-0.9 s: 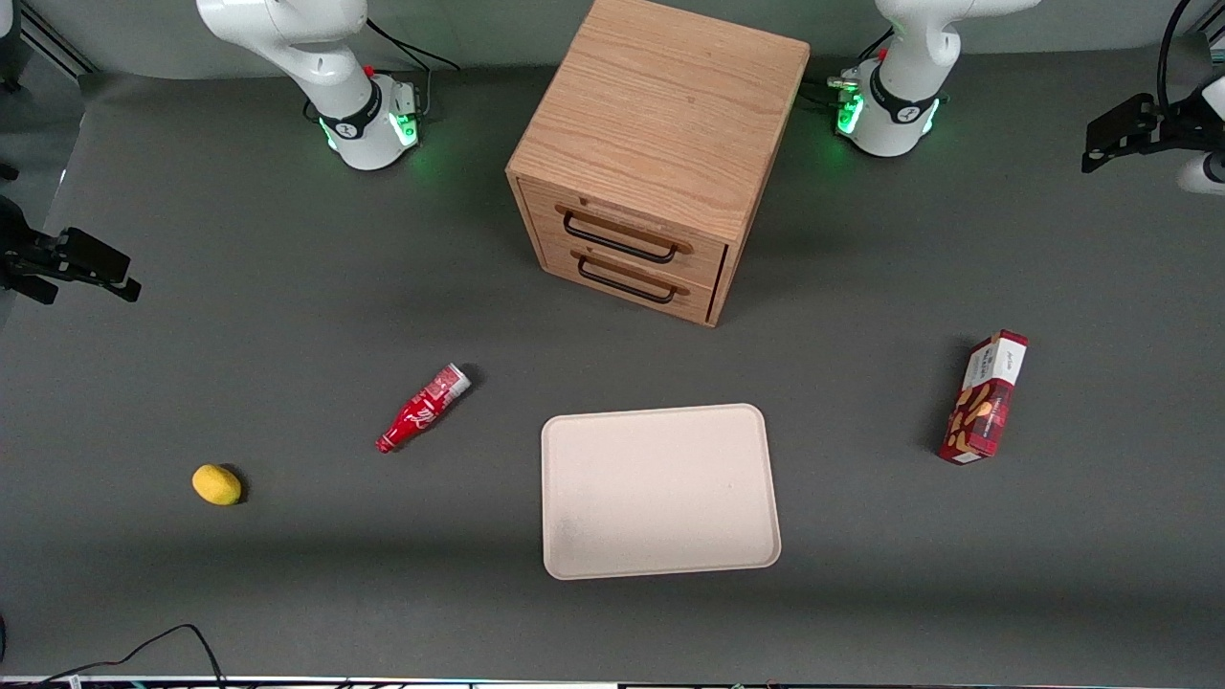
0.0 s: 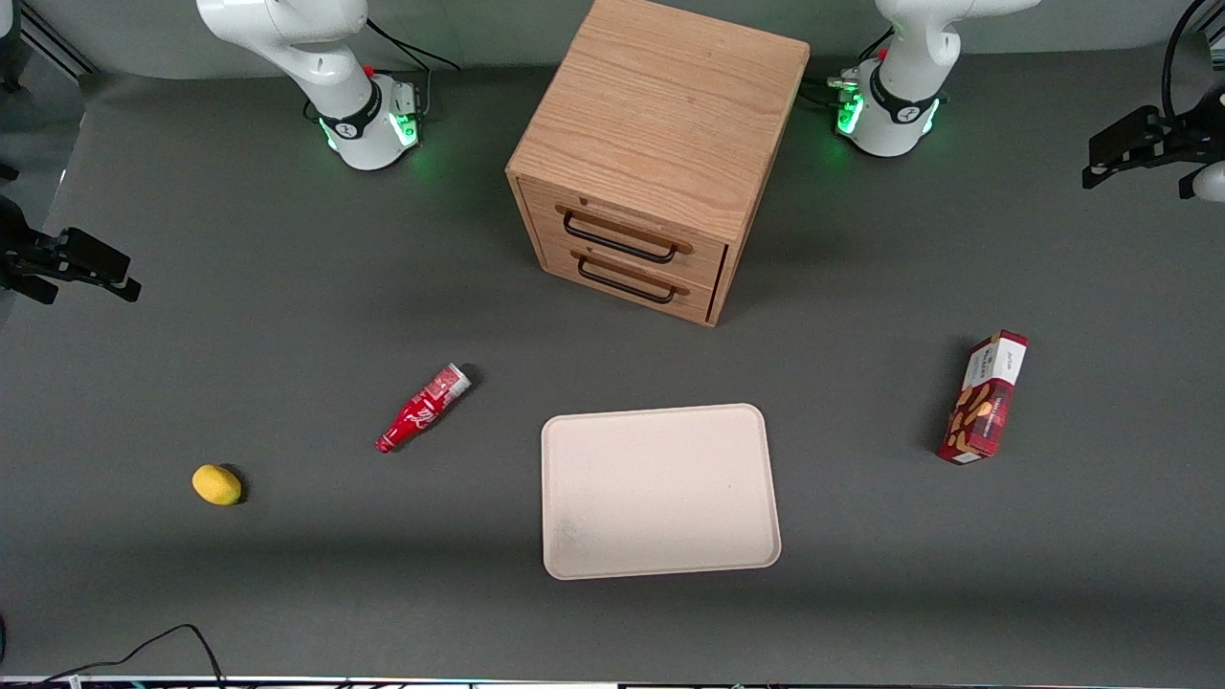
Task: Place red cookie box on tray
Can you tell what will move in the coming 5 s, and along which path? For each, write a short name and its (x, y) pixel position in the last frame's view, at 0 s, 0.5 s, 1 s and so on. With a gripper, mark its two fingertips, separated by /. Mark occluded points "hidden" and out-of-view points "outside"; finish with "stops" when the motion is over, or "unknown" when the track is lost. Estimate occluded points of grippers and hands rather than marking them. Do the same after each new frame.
red cookie box: (984, 396) (984, 396) (984, 396) (984, 396) (984, 396) (986, 398) (988, 399) (991, 390) (1000, 344) (1001, 305) (844, 394)
gripper: (1085, 183)/(1175, 191) (1090, 186)/(1181, 195) (1136, 258)/(1216, 283) (1031, 352)/(1084, 382) (975, 382)/(1024, 409) (964, 385)/(1010, 410) (975, 393)/(992, 402) (992, 392)/(1004, 399) (1056, 350)/(1071, 356) (977, 301)/(995, 303) (810, 394)/(826, 393)

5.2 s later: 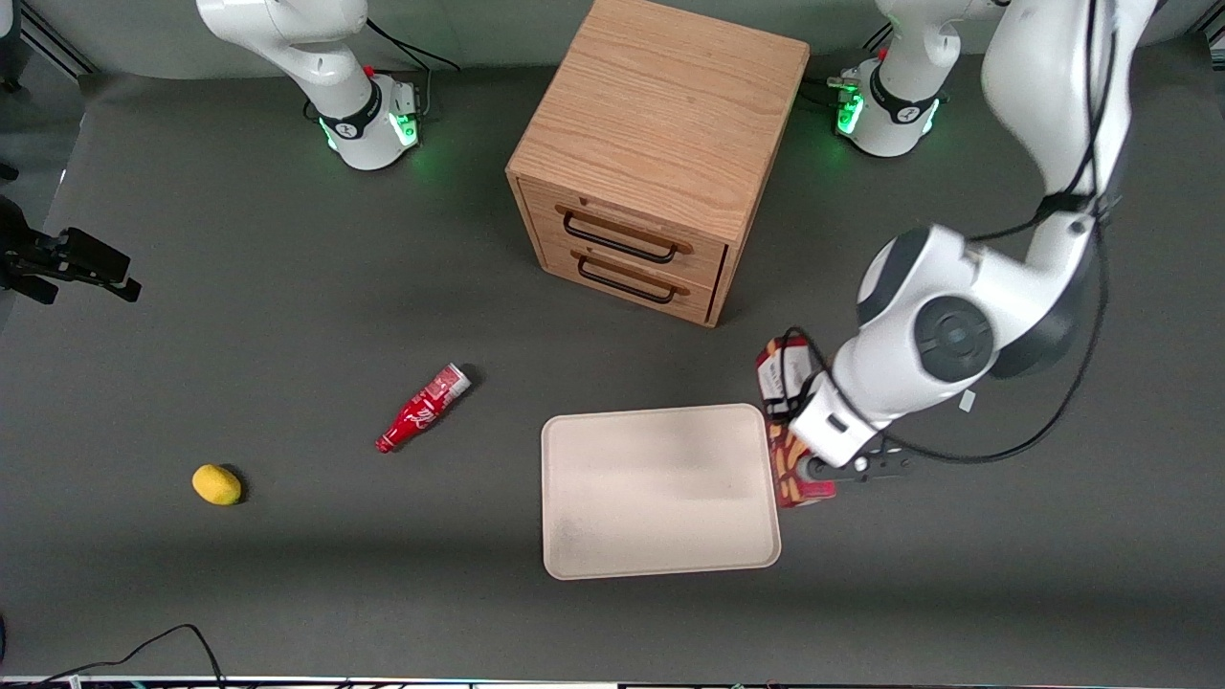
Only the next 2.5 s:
red cookie box: (796, 421) (779, 446) (762, 471) (752, 482) stops
gripper: (782, 422)/(798, 421) (755, 470)/(769, 469) (746, 478)/(759, 477) (735, 483)/(782, 477) (787, 451)/(851, 437) (964, 329)/(1047, 324)

